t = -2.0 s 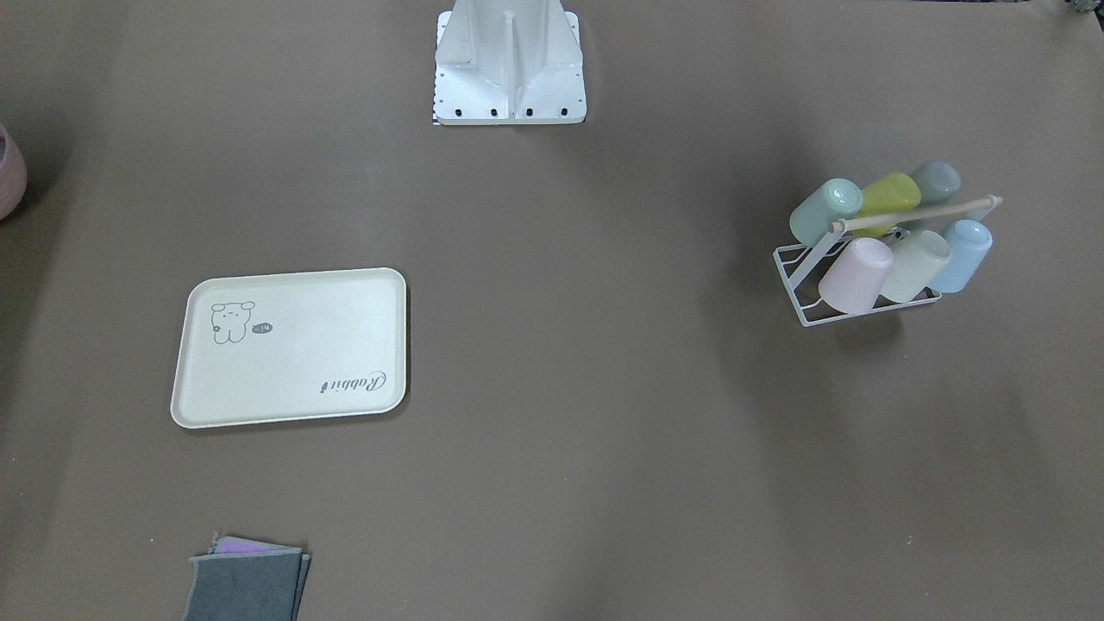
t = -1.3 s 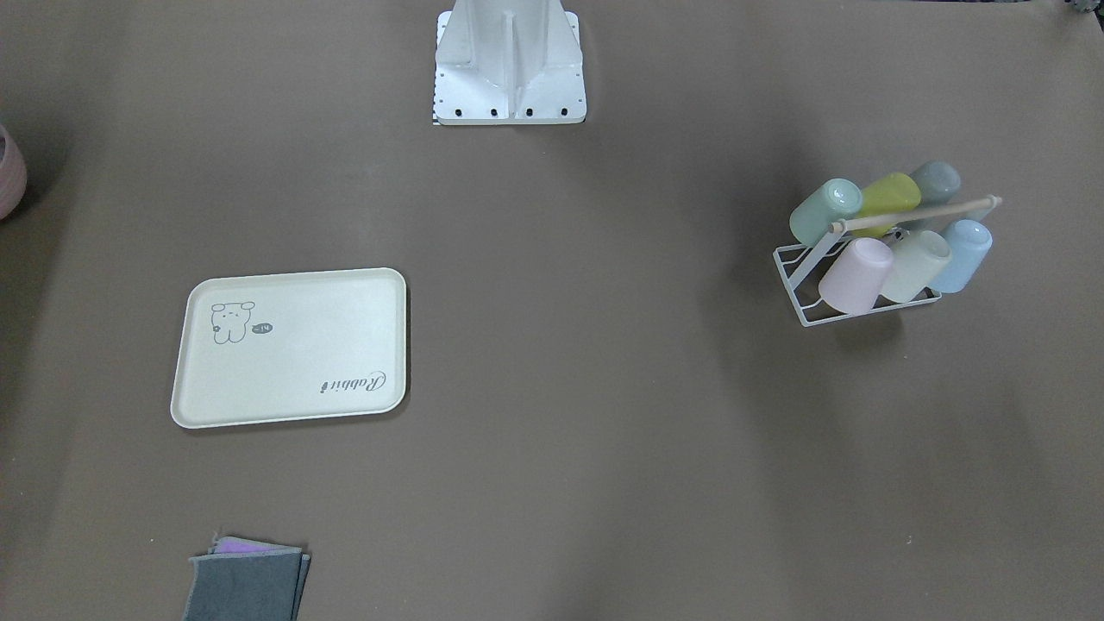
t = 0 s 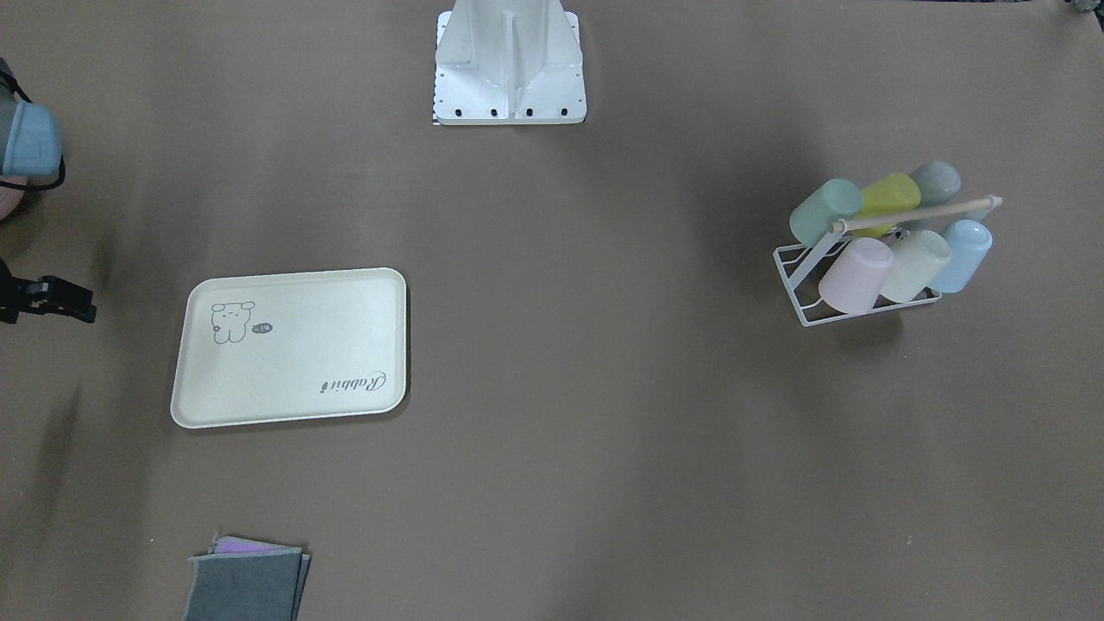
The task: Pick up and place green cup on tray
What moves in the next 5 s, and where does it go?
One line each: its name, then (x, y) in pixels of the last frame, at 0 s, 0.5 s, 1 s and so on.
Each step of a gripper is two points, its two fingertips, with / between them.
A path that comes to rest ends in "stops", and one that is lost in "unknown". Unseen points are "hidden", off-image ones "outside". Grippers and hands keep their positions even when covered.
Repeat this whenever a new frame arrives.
white rectangular tray: (292, 347) (292, 347) (292, 347) (292, 347) (292, 347) (292, 347) (292, 347) (290, 346) (288, 346) (291, 344) (321, 335)
robot's left gripper: outside outside/(1040, 187) (1008, 168)/(940, 174) (961, 162)/(890, 163) (933, 178)/(858, 175) (921, 182)/(845, 171) (866, 179)/(798, 163) (807, 145)/(748, 128) (814, 149)/(774, 128) (805, 159)/(793, 133) (780, 154)/(789, 127)
robot's right gripper: (88, 310)/(18, 309) (141, 335)/(75, 338) (183, 344)/(122, 340) (223, 347)/(167, 346) (213, 340)/(167, 341) (199, 335)/(176, 336) (195, 335)/(181, 336) (191, 336)/(187, 336) (185, 336)/(181, 336) (183, 317)/(179, 317) (203, 306)/(199, 306)

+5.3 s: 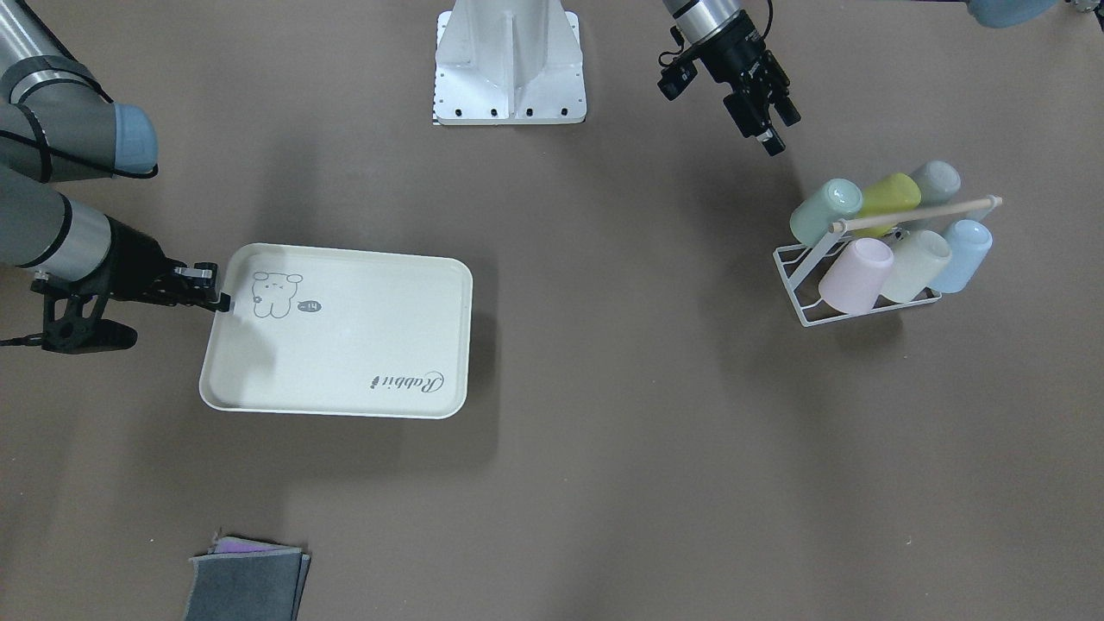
white rectangular tray: (338, 330) (413, 314) (488, 298) (556, 274) (565, 276) (564, 282) stops
robot's left gripper: (781, 152)/(795, 125) (781, 168)/(802, 139) (787, 187)/(810, 159) (795, 201)/(818, 173) (788, 203)/(816, 173) (787, 209)/(816, 178) (796, 224)/(823, 194) (806, 228)/(833, 199) (811, 234)/(838, 204) (807, 245)/(835, 216) (814, 247)/(843, 217)
robot's right gripper: (227, 303)/(223, 303) (316, 287)/(313, 287) (401, 280)/(398, 281) (459, 263)/(455, 264) (465, 263)/(461, 263) (463, 266)/(458, 266) (461, 274)/(428, 278) (381, 304)/(320, 313) (256, 303)/(190, 322) (87, 302)/(13, 326) outside

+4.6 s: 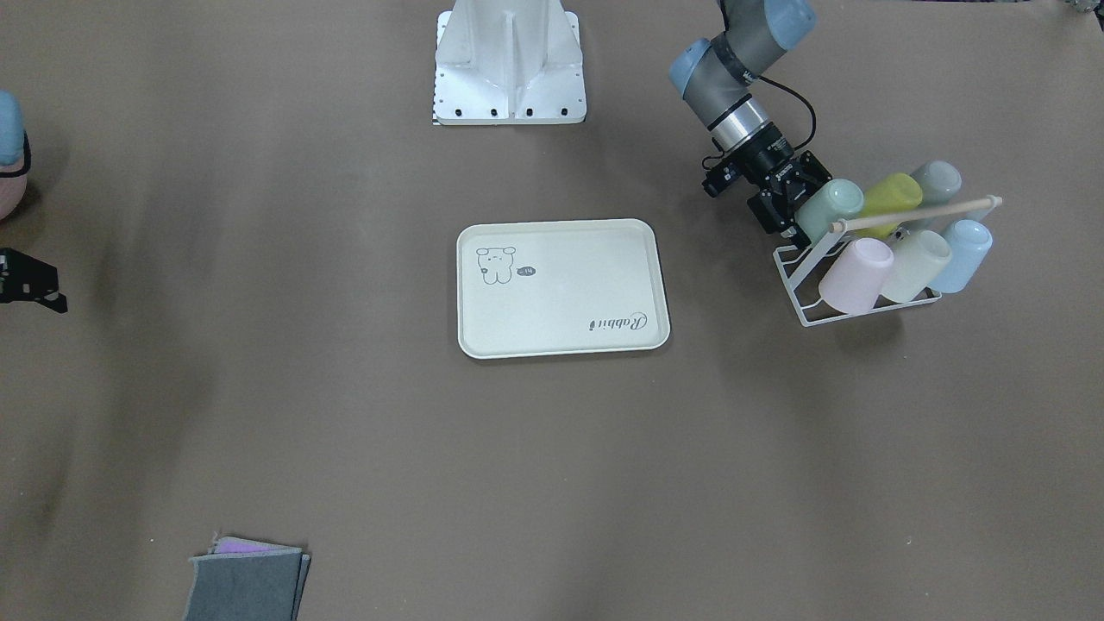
green cup: (830, 210) (830, 210) (830, 211) (831, 212) (831, 212) (838, 205) (845, 198) (851, 190) (857, 183) stops
robot's left gripper: (808, 245)/(836, 216) (815, 247)/(843, 217) (817, 250)/(845, 220) (816, 254)/(844, 224) (816, 253)/(843, 225) (815, 250)/(841, 223) (820, 242)/(847, 216) (833, 233)/(860, 207) (835, 224)/(865, 198) (839, 220)/(870, 193) (840, 215)/(870, 189)
robot's right gripper: (65, 300)/outside outside outside outside outside outside outside outside outside outside outside

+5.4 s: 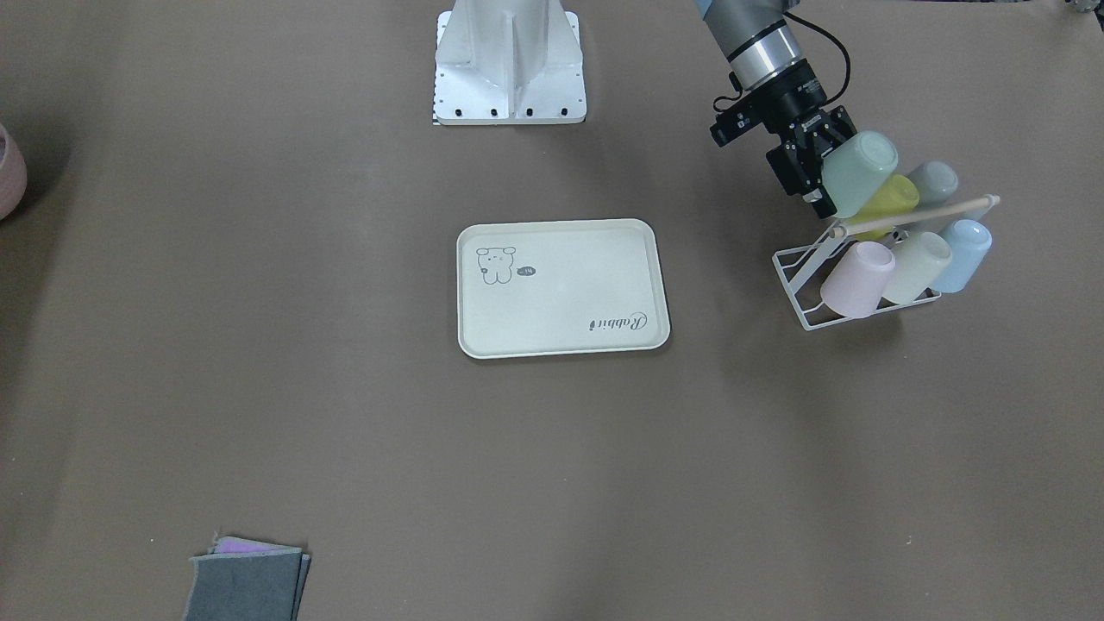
green cup: (857, 174) (860, 192) (862, 209) (843, 218) (815, 224) (787, 230) (756, 232) (724, 234) (685, 245) (641, 262) (597, 279)
robot's left gripper: (834, 215)/(862, 191) (847, 221)/(873, 196) (842, 248)/(862, 228) (818, 256)/(832, 244) (801, 258)/(805, 252) (765, 258)/(756, 257) (748, 259)/(726, 258) (723, 256)/(686, 253) (687, 264)/(643, 257) (632, 295)/(587, 282) (613, 304)/(567, 287)

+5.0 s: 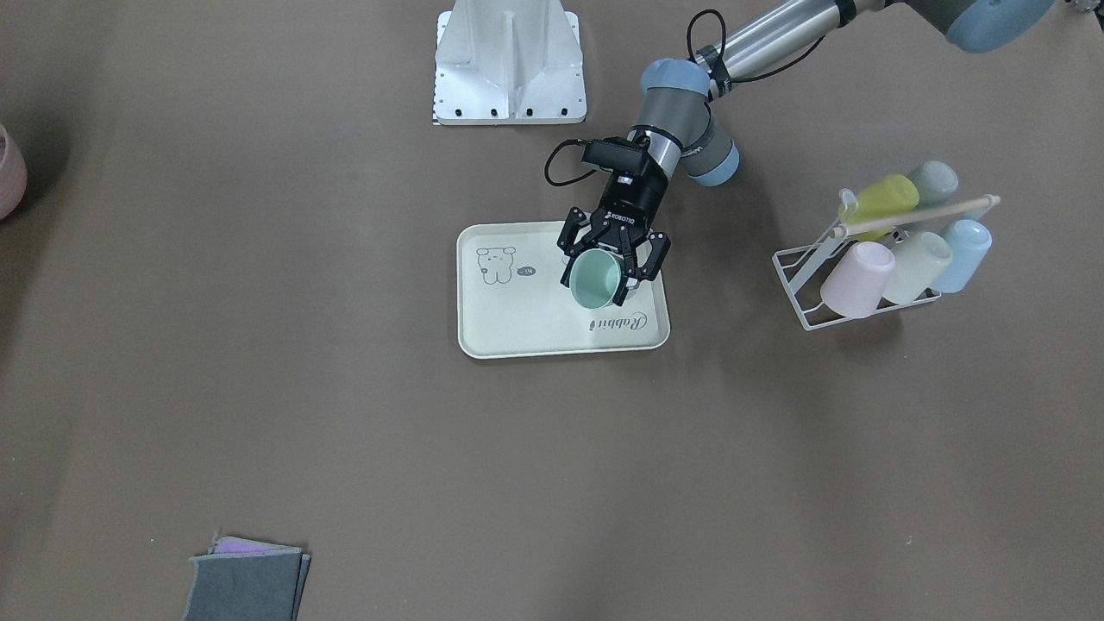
green cup: (597, 279) (583, 282) (569, 285) (565, 286) (561, 287) (557, 288) (553, 283) stops
robot's left gripper: (613, 304)/(567, 287) (604, 303)/(556, 283) (585, 309)/(538, 289) (575, 312)/(530, 291) (575, 311)/(528, 289) (573, 309)/(526, 287) (565, 302)/(518, 275) (565, 298)/(519, 268) (570, 297)/(520, 264) (569, 295)/(518, 260) (579, 308)/(527, 272)

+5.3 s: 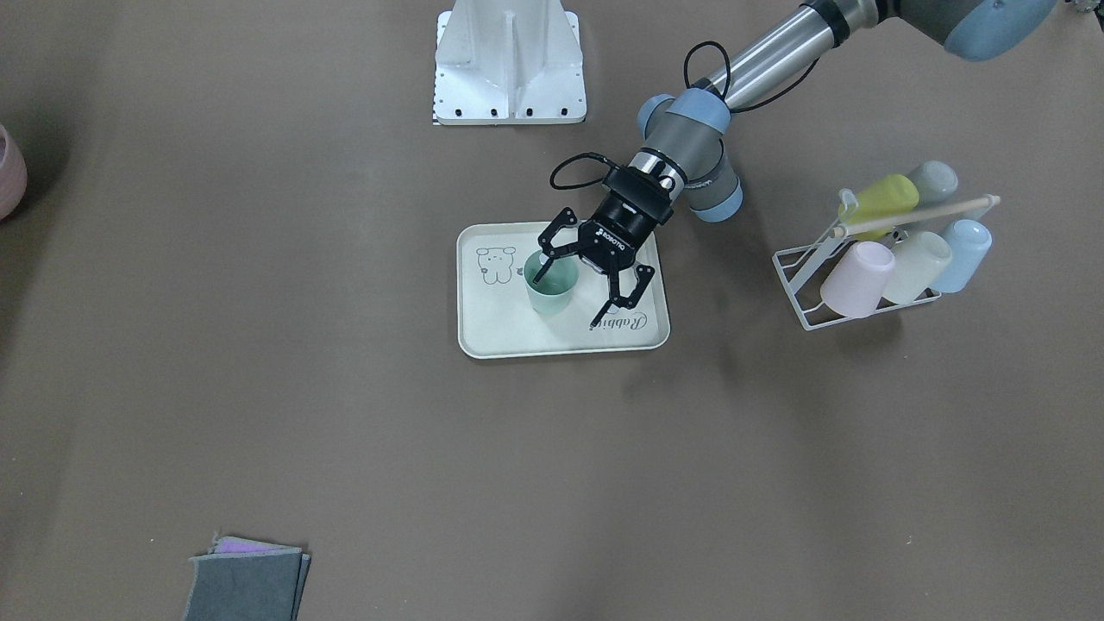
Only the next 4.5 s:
robot's left gripper: (589, 323)/(536, 285) (597, 341)/(541, 300) (602, 349)/(540, 306) (666, 375)/(595, 327) (829, 408)/(749, 359) (1031, 400)/(950, 355) outside outside outside outside

